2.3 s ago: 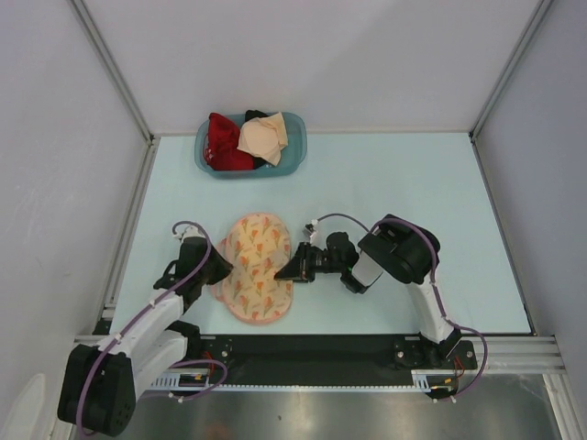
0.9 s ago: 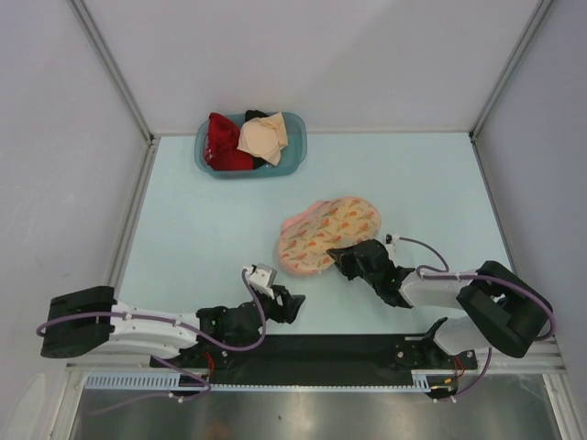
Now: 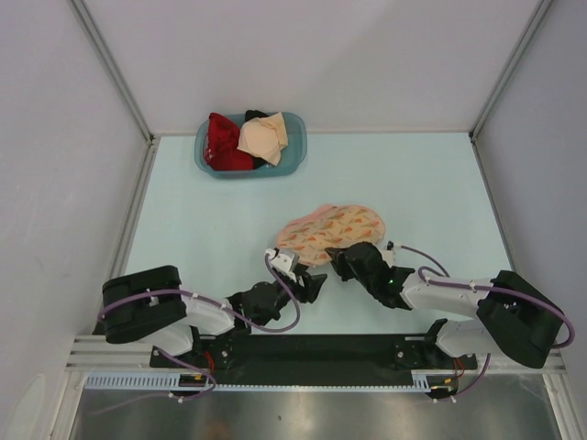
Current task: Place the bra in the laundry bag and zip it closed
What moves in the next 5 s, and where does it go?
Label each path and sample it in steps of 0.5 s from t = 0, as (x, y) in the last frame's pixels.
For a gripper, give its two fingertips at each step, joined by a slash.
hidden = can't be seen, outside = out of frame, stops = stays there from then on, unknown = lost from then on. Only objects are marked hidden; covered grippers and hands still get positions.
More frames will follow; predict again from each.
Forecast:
peach patterned laundry bag: (331, 235) (332, 234) (345, 231) (382, 216) (388, 190) (387, 187) (387, 185) (391, 186) (387, 180) (381, 183) (377, 186)
robot's left gripper: (310, 264)/(326, 273) (311, 259)/(323, 264) (318, 254)/(318, 254) (343, 244)/(343, 244) (356, 227)/(356, 227) (357, 226)/(357, 226) (368, 228)/(368, 228) (375, 232)/(375, 232) (362, 216)/(362, 216) (362, 227)/(362, 227) (370, 228)/(370, 228)
robot's right gripper: (328, 250)/(328, 252) (328, 250)/(328, 251) (338, 244)/(338, 245) (382, 232)/(382, 234) (390, 209)/(391, 210) (386, 192)/(401, 206) (373, 214)/(383, 234) (389, 222)/(389, 224) (398, 210)/(398, 211) (404, 207)/(416, 226) (377, 221)/(385, 240)

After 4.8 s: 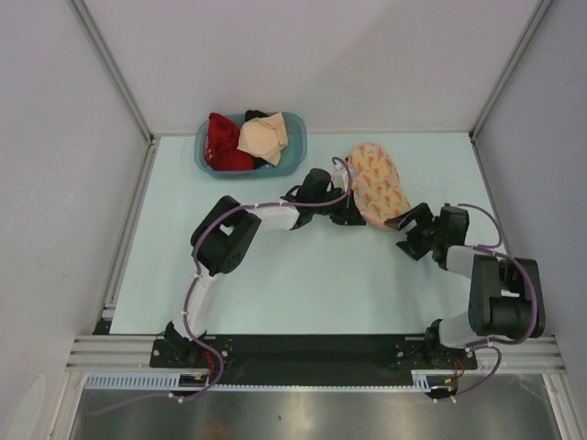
peach patterned laundry bag: (378, 185) (376, 188) (371, 193) (375, 194) (380, 197) (385, 199) (384, 198) (376, 187) (376, 185) (378, 186) (371, 183)
robot's left gripper: (366, 223)/(366, 223) (373, 233)/(373, 233) (351, 224)/(351, 224) (342, 219)/(342, 219) (360, 225)/(360, 225) (367, 228)/(367, 228) (367, 230)/(367, 230) (351, 223)/(351, 223) (359, 228)/(359, 228) (367, 228)/(367, 228) (352, 221)/(352, 221)
robot's right gripper: (387, 222)/(398, 241) (378, 222)/(381, 233) (392, 221)/(392, 221) (407, 203)/(412, 210) (392, 222)/(404, 241) (373, 215)/(379, 226) (380, 214)/(380, 214) (395, 196)/(395, 196) (391, 199)/(405, 215) (369, 209)/(377, 218) (387, 209)/(387, 209)

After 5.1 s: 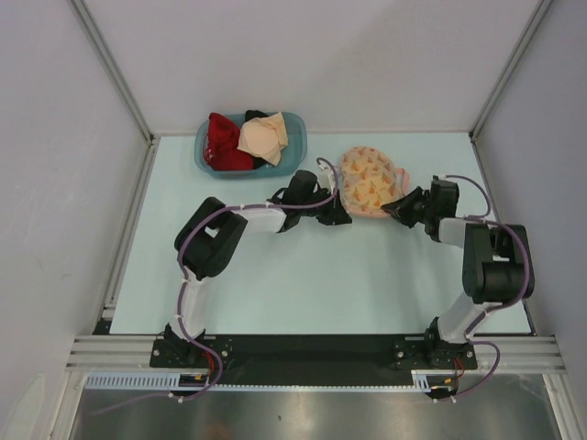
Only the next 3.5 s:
peach patterned laundry bag: (370, 182) (360, 180) (359, 181) (357, 183) (363, 180) stops
robot's left gripper: (351, 220)/(351, 220) (352, 219)/(352, 219) (356, 224)/(356, 224) (350, 224)/(350, 224) (338, 224)/(342, 225) (299, 236)/(316, 251) (269, 270)/(286, 282) (271, 281)/(282, 291)
robot's right gripper: (386, 208)/(386, 208) (388, 205)/(400, 221) (362, 209)/(371, 223) (374, 213)/(374, 213) (389, 201)/(392, 205) (406, 180)/(427, 195) (398, 185)/(428, 192) (333, 256)/(361, 253)

